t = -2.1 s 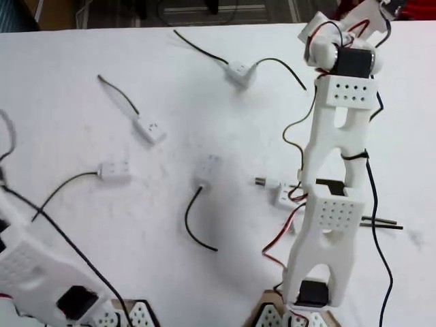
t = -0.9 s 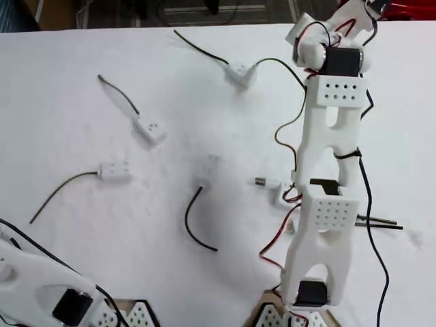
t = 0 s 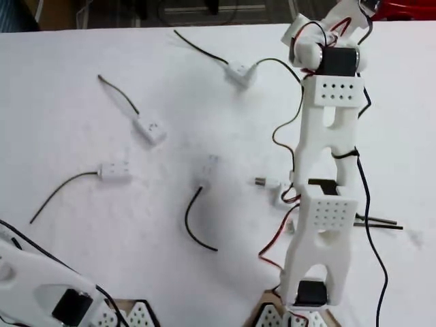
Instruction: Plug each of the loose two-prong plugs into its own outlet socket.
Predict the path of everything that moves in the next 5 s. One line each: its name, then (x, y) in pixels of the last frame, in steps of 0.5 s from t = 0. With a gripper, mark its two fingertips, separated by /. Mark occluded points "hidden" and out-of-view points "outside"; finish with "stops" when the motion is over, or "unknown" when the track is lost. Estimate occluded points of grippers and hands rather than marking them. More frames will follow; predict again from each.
white two-prong plug with black cord: hidden hidden hidden hidden hidden hidden hidden hidden (74, 63) (24, 80) (4, 117)
left gripper: outside outside outside outside outside (8, 123)/(0, 127) (93, 116)/(76, 116) (83, 112)/(69, 121) (67, 46)/(61, 70) (14, 65)/(12, 85) (0, 106)/(0, 124)
right gripper: (322, 52)/(332, 57) (322, 52)/(332, 57) (322, 52)/(332, 57) (322, 52)/(332, 57) (322, 52)/(332, 57) (322, 52)/(332, 57) (322, 52)/(332, 57) (322, 52)/(332, 57) (267, 58)/(278, 59) (217, 72)/(228, 69) (203, 84)/(214, 79)

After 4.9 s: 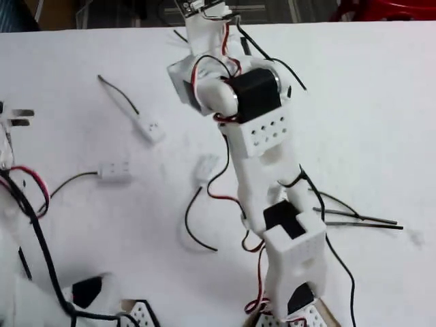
white two-prong plug with black cord: (4, 117) (3, 117) (2, 126) (2, 132) (10, 129) (21, 126) (38, 124) (64, 123) (68, 122) (57, 120) (72, 118)
left gripper: (0, 106)/(0, 124) (1, 108)/(0, 125) (1, 116)/(0, 133) (0, 121)/(1, 137) (2, 115)/(7, 132) (13, 113)/(20, 129) (32, 111)/(39, 127) (61, 109)/(67, 127) (65, 108)/(72, 126) (54, 107)/(62, 124) (71, 106)/(76, 123)
right gripper: (206, 81)/(217, 77) (189, 94)/(200, 89) (133, 122)/(144, 120) (81, 145)/(94, 144) (58, 143)/(71, 135) (56, 126)/(68, 120) (70, 110)/(81, 104) (109, 93)/(119, 88) (103, 114)/(114, 107) (88, 105)/(98, 96) (105, 118)/(116, 110)

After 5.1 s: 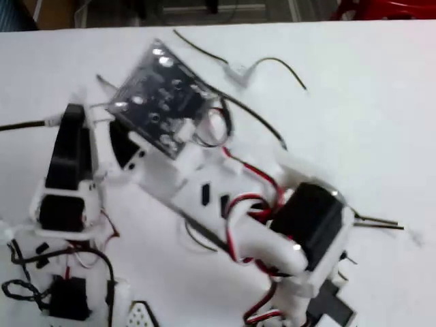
white two-prong plug with black cord: (76, 118) (71, 117) (65, 118) (81, 117) (81, 117) (72, 114) (86, 111) (97, 114) (98, 138) (98, 162) hidden
left gripper: (76, 106)/(80, 123) (68, 106)/(75, 123) (61, 106)/(69, 123) (81, 106)/(86, 123) (80, 106)/(85, 123) (68, 105)/(76, 123) (87, 105)/(91, 122) (102, 109)/(102, 125) (103, 134)/(97, 144) (105, 159)/(92, 164) (101, 167)/(85, 172)
right gripper: (110, 123)/(121, 115) (77, 131)/(87, 123) (71, 131)/(81, 123) (91, 69)/(101, 63) (111, 142)/(121, 134) (80, 125)/(91, 117) (111, 114)/(121, 107) (150, 110)/(160, 104) (224, 135)/(235, 132) (299, 159)/(309, 160) (295, 186)/(306, 185)

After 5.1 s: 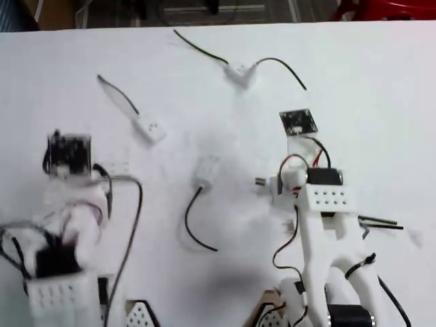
left gripper: (99, 168)/(83, 173) (112, 153)/(97, 153) (121, 160)/(106, 160) (120, 162)/(105, 162) (124, 165)/(109, 166) (120, 166)/(105, 167) (124, 166)/(109, 167) (121, 168)/(106, 170) (123, 168)/(105, 168) (132, 165)/(102, 161) (121, 176)/(97, 158)

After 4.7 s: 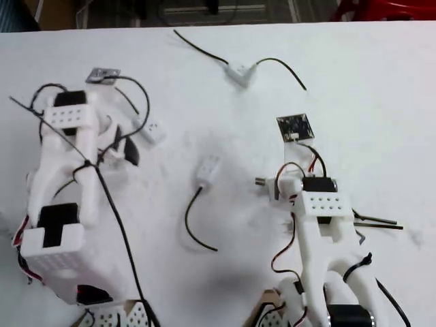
white outlet socket with long curved cord: (113, 173) (110, 173) (106, 173) hidden hidden hidden hidden (174, 87) stops
left gripper: (136, 164)/(101, 158) (111, 183)/(95, 157) (111, 189)/(97, 163) (107, 166)/(99, 154) (140, 129)/(130, 118) (173, 92)/(162, 82) (168, 93)/(149, 83) (163, 95)/(136, 85) (161, 102)/(130, 95) (163, 112)/(128, 112) (161, 122)/(128, 127)

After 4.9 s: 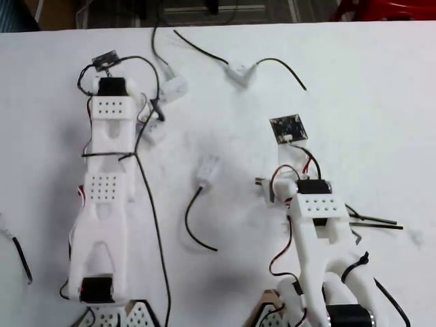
white two-prong plug with black cord: (172, 89) (172, 89) (171, 93) (176, 102) (186, 131) (187, 130) (183, 132) (184, 132) (184, 133) (183, 134) (188, 129)
white outlet socket with long curved cord: (174, 87) (174, 87) (175, 89) (178, 100) (187, 128) (187, 128) (186, 128) (186, 128) (186, 129) (186, 129) (191, 126)
white outlet socket with short cord: (151, 129) (145, 139) (151, 143) (154, 151) (146, 193) (148, 215) stops
left gripper: (163, 121)/(126, 126) (151, 126)/(135, 129) (166, 133)/(149, 128) (170, 144)/(154, 136) (162, 190)/(149, 184) (165, 216)/(148, 206) (176, 185)/(140, 166) (156, 170)/(123, 151) (143, 164)/(122, 151) (131, 157)/(121, 151) (131, 151)/(121, 144)

